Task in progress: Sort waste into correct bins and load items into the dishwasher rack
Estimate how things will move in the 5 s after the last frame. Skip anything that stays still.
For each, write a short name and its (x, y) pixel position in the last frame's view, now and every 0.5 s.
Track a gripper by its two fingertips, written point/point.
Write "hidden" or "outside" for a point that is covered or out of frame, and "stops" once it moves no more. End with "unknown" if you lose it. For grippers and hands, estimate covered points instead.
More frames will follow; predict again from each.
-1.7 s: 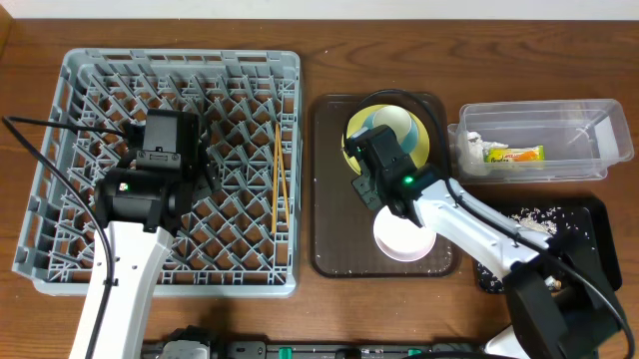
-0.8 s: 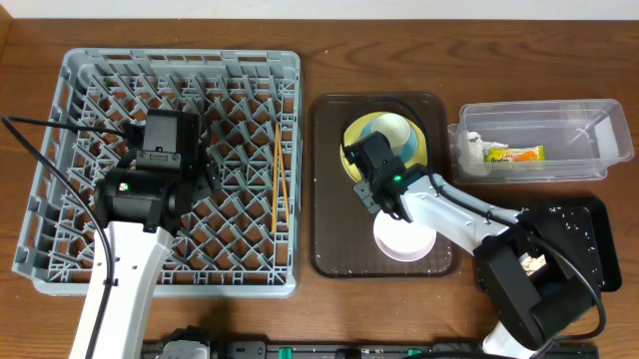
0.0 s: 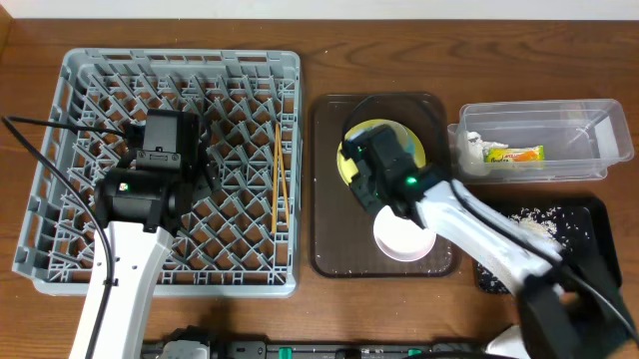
robot's right gripper: (360, 183)/(370, 176) (375, 147)/(385, 141) (375, 155)/(382, 151) (370, 160)/(380, 154) (368, 157)/(380, 149) (368, 156)/(380, 148) (373, 158)/(382, 153) (375, 157)/(381, 154) (374, 158)/(383, 153) (384, 143)/(404, 134) (505, 137)/(561, 156)

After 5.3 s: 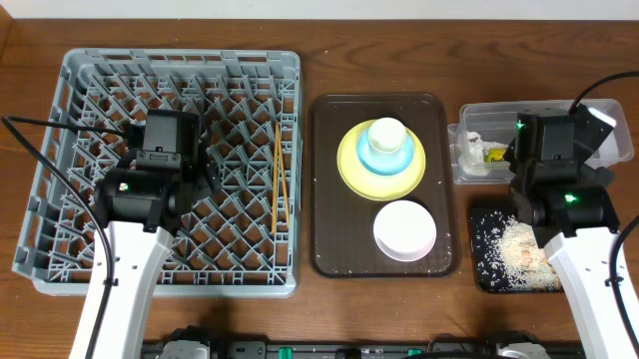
pale pink bowl: (404, 230) (404, 230) (404, 230) (404, 230) (404, 230) (404, 230) (404, 230) (404, 230) (404, 231) (400, 229) (378, 185)
robot's left gripper: (142, 192)/(195, 174) (142, 192)/(195, 174) (212, 171)/(257, 154) (335, 205)/(355, 208) (411, 251)/(424, 259) (416, 251)/(428, 259) (424, 250)/(433, 257) (424, 250)/(433, 257) (423, 255)/(427, 258) (425, 252)/(426, 252) (404, 185)/(405, 185)
robot's right gripper: (540, 139)/(592, 172) (529, 138)/(579, 171) stops

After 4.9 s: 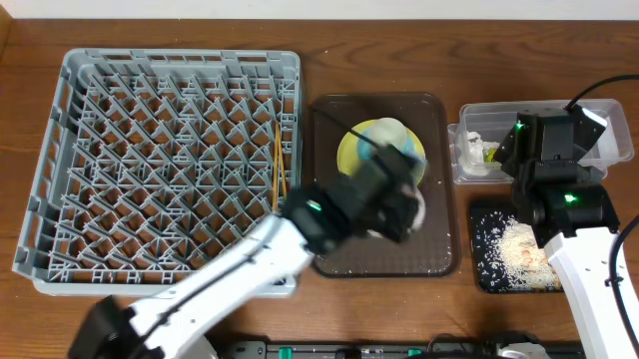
pale pink bowl: (394, 209) (313, 87) (289, 89) (273, 90) (267, 90) (265, 90) (265, 90) (265, 90) (265, 90) (259, 85) (261, 85)
robot's left gripper: (415, 210)/(416, 210) (312, 77)/(313, 76) (274, 79)/(274, 76) (266, 56)/(263, 46) (254, 7)/outside outside (242, 72)/(298, 73) (275, 71)/(320, 88) (301, 90)/(329, 102) (282, 90)/(311, 100) (284, 80)/(314, 91)

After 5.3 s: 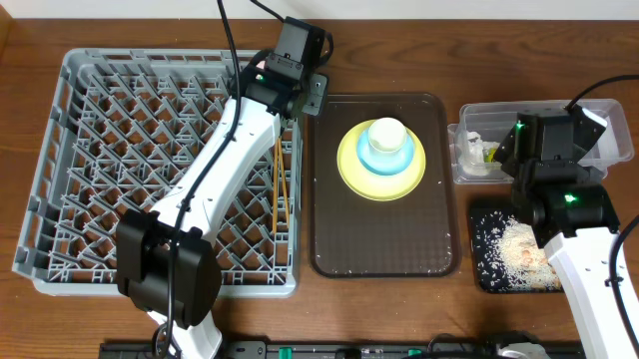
pale pink bowl: (266, 88) (266, 88) (266, 89) (265, 89) (263, 87) (260, 85) (256, 60) (260, 57) (277, 69) (286, 77) (280, 88)
robot's left gripper: (283, 78)/(314, 88) (289, 93)/(312, 101) (295, 98)/(306, 102) (279, 95)/(319, 110) (282, 98)/(299, 104) (284, 101)/(288, 102) (295, 80)/(296, 80) (254, 39)/(254, 39) (269, 53)/(269, 52) (280, 62)/(280, 61) (276, 69)/(276, 67)

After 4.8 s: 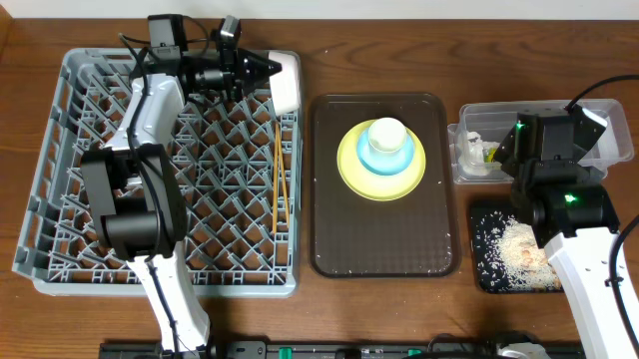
pale pink bowl: (285, 83) (274, 96) (266, 106) stops
robot's left gripper: (280, 68)/(280, 67) (260, 80)/(259, 57) (222, 75)/(220, 49) (241, 88)/(279, 70) (379, 113)/(409, 126) (395, 134)/(412, 142) (396, 136)/(411, 144) (394, 146)/(405, 152) (391, 142)/(404, 150) stops

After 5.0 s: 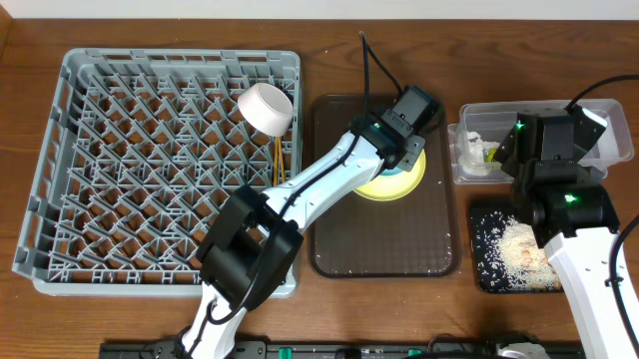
white cup: hidden hidden hidden hidden (333, 114) (324, 139) (301, 151) (287, 152) (271, 159) (267, 161) (266, 160)
robot's left gripper: (391, 139)/(405, 146) (390, 143)/(401, 149) (395, 146)/(396, 146) (390, 114)/(392, 114) (332, 93)/(333, 93) (316, 120)/(316, 120) (286, 133)/(286, 133) (277, 133)/(277, 131) (254, 142)/(260, 138) (237, 125)/(254, 119) (279, 131)/(305, 133)

